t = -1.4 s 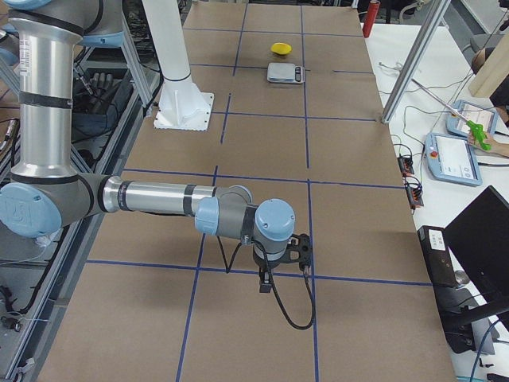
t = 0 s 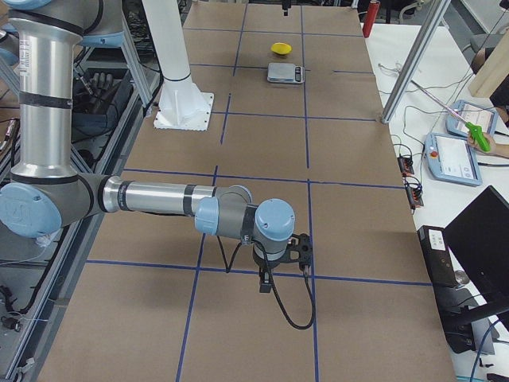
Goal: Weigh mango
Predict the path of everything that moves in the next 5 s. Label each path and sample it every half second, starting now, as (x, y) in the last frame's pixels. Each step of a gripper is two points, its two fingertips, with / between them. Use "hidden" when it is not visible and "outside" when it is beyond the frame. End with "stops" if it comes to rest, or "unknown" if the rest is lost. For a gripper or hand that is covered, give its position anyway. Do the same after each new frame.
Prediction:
yellow mango: (281, 49) (281, 49) (281, 49) (281, 49) (281, 49) (282, 44) (285, 32) (286, 40) (287, 56) (288, 64) (288, 64)
right gripper: (285, 16)/(285, 11) (282, 30)/(283, 25) (279, 44)/(280, 40) (279, 50)/(279, 45) (280, 52)/(280, 47) (281, 49)/(281, 44) (283, 37)/(284, 33) (285, 44)/(285, 40) (286, 59)/(287, 54) (289, 58)/(290, 53) (296, 37)/(297, 32)

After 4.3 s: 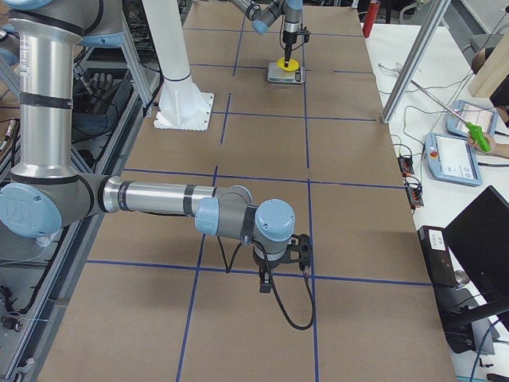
right gripper: (286, 67)/(287, 62) (293, 46)/(294, 41) (301, 25)/(301, 20) (305, 13)/(305, 8) outside outside outside outside outside outside outside

